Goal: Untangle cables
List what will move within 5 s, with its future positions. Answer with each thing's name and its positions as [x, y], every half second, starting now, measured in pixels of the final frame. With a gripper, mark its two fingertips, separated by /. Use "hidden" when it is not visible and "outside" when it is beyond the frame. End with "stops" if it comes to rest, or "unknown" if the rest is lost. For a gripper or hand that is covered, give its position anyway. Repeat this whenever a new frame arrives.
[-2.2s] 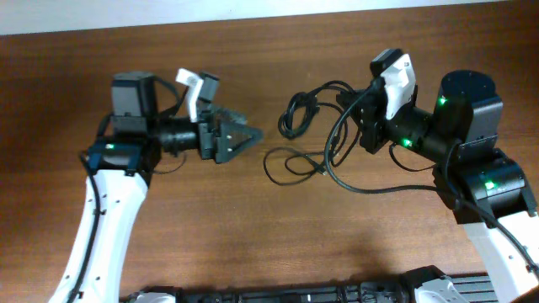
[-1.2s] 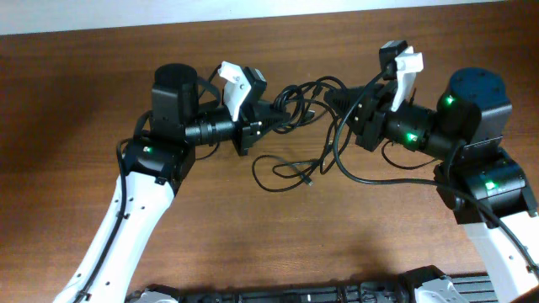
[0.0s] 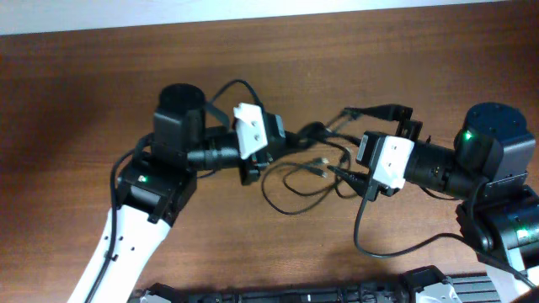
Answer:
tangled black cables: [310, 163] [307, 221] [312, 222] [312, 222] [312, 222] [313, 222] [313, 189] [316, 159] [324, 174] [311, 208] [311, 208]
robot's left gripper: [303, 142]/[304, 147] [321, 155]/[321, 159] [286, 142]/[298, 179] [310, 182]/[321, 214] [308, 193]/[327, 223] [308, 215]/[324, 233] [305, 205]/[305, 205] [291, 149]/[291, 150] [303, 160]/[304, 163] [305, 175]/[306, 181] [279, 162]/[294, 202]
robot's right gripper: [330, 163]/[345, 113] [328, 175]/[335, 133] [339, 174]/[350, 135] [349, 147]/[376, 117] [421, 117]/[461, 116] [427, 115]/[464, 118] [430, 119]/[456, 121] [387, 132]/[405, 116] [349, 174]/[355, 133] [331, 192]/[328, 157] [356, 152]/[370, 126]

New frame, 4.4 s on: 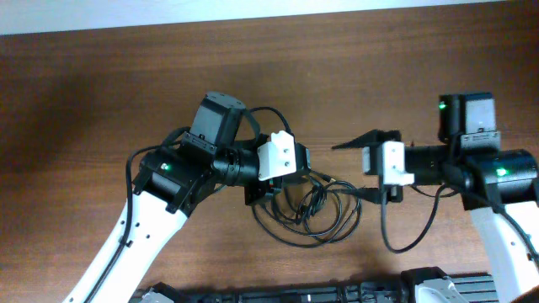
tangled black cables: [311, 208] [311, 208] [311, 208] [311, 208] [312, 205] [314, 199] [315, 194] [316, 193] [316, 192] [315, 183] [311, 167]
robot's left gripper: [306, 175]/[306, 180] [280, 161]/[293, 204] [300, 200]/[316, 235] [295, 199]/[317, 232] [303, 207]/[305, 209] [292, 167]/[298, 177] [280, 161]/[293, 189] [307, 192]/[320, 214] [322, 195]/[332, 211] [319, 185]/[319, 185] [298, 167]/[298, 168]
robot's right gripper: [334, 187]/[333, 150] [347, 162]/[357, 134] [388, 137]/[419, 121] [413, 132]/[448, 125] [411, 132]/[446, 124] [378, 155]/[402, 136] [363, 171]/[375, 138] [379, 146]/[405, 124] [380, 146]/[406, 125] [383, 144]/[404, 127] [367, 155]/[385, 125]

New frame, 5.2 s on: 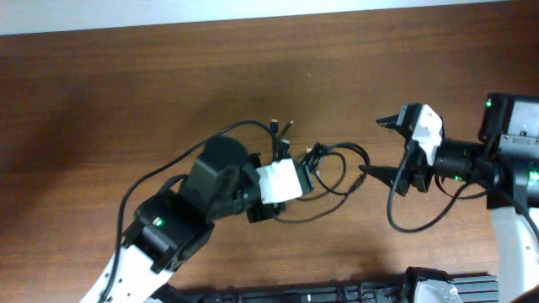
tangled black cables: [318, 170] [331, 199] [332, 201] [331, 192] [326, 172] [321, 153] [316, 137] [313, 131] [312, 132] [310, 137] [305, 146]
robot's left gripper: [298, 177]/[298, 178] [312, 198]/[313, 199] [314, 200]/[314, 200] [310, 152]/[317, 208] [257, 116]/[300, 141] [267, 120]/[306, 123] [282, 106]/[309, 104] [285, 105]/[306, 103] [295, 107]/[317, 107] [304, 101]/[309, 101] [307, 104]/[307, 105]
robot's right gripper: [362, 165]/[377, 123] [342, 200]/[345, 154] [331, 180]/[331, 172] [332, 177]/[332, 176] [339, 131]/[339, 131] [343, 96]/[344, 96] [344, 85]/[344, 85] [339, 89]/[339, 88] [336, 91]/[336, 90] [333, 97]/[333, 97] [324, 128]/[337, 99]

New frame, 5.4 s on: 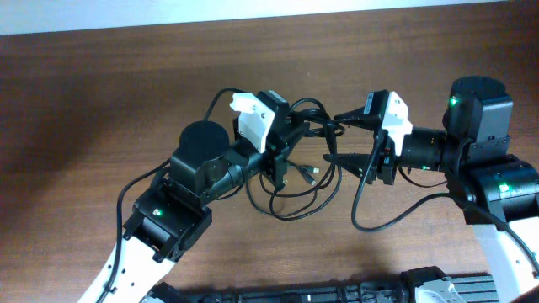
tangled black cables: [301, 154] [301, 151] [299, 147] [291, 141] [300, 147] [302, 147] [300, 143] [298, 137] [302, 139] [316, 152] [304, 146]
robot's left gripper: [306, 124]/[307, 124] [309, 128]/[309, 129] [288, 109]/[289, 110] [275, 105]/[275, 105] [304, 116]/[304, 116] [304, 116]/[304, 116] [275, 101]/[276, 101] [262, 95]/[263, 95] [297, 116]/[297, 116] [311, 132]/[311, 132] [272, 122]/[272, 122]
robot's right gripper: [326, 154]/[335, 121] [333, 134]/[333, 133] [340, 123]/[340, 123] [335, 126]/[351, 105] [330, 126]/[337, 110] [333, 118]/[333, 118] [348, 111]/[348, 111] [344, 120]/[366, 102] [337, 116]/[373, 86] [364, 107]/[411, 100] [380, 111]/[430, 109]

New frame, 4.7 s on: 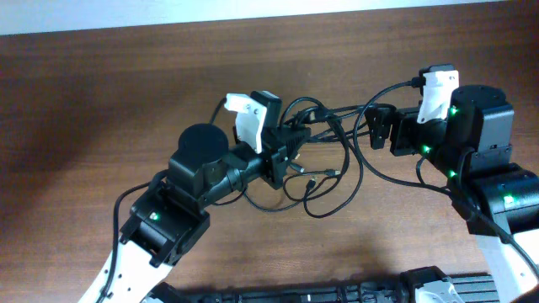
tangled black cables: [318, 150] [297, 145] [294, 144] [312, 156] [312, 160] [282, 137] [299, 147] [314, 156] [285, 143] [278, 137] [309, 148]
robot's left gripper: [307, 130]/[307, 130] [257, 117]/[257, 117] [276, 124]/[277, 124] [310, 132]/[311, 132] [309, 133]/[309, 133] [261, 112]/[262, 112] [288, 120]/[288, 120] [304, 131]/[304, 131] [255, 115]/[255, 115] [254, 111]/[254, 111] [302, 131]/[302, 131]
robot's right gripper: [370, 110]/[418, 105] [379, 110]/[429, 108] [330, 140]/[351, 103] [329, 144]/[335, 123] [333, 132]/[333, 132] [332, 132]/[333, 132] [326, 149]/[342, 107] [335, 127]/[335, 127] [344, 125]/[344, 124] [339, 141]/[367, 105] [332, 141]/[359, 98]

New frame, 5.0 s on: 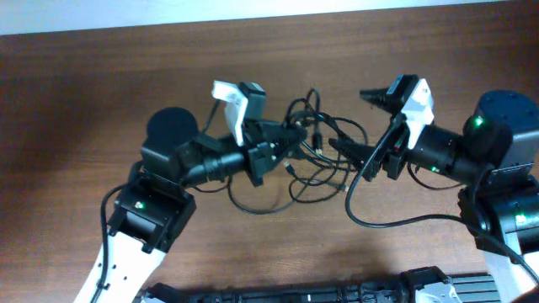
tangled black cables: [312, 150] [347, 162] [344, 156] [334, 151] [306, 131] [278, 158] [266, 168] [265, 167] [265, 167] [265, 161] [263, 145]
robot's left gripper: [305, 133]/[305, 133] [339, 157]/[339, 157] [325, 150]/[325, 150] [321, 123]/[321, 123] [279, 102]/[281, 103] [233, 78]/[252, 91] [192, 95]/[242, 110] [145, 125]/[195, 124] [145, 129]/[194, 127] [146, 135]/[195, 133] [146, 135]/[195, 133]
robot's right gripper: [332, 139]/[359, 94] [327, 122]/[355, 77] [329, 122]/[359, 83] [326, 134]/[352, 95] [330, 132]/[360, 100] [340, 134]/[377, 110] [339, 136]/[375, 111] [318, 131]/[347, 124] [277, 128]/[301, 126] [264, 125]/[267, 126] [257, 75]/[257, 75]

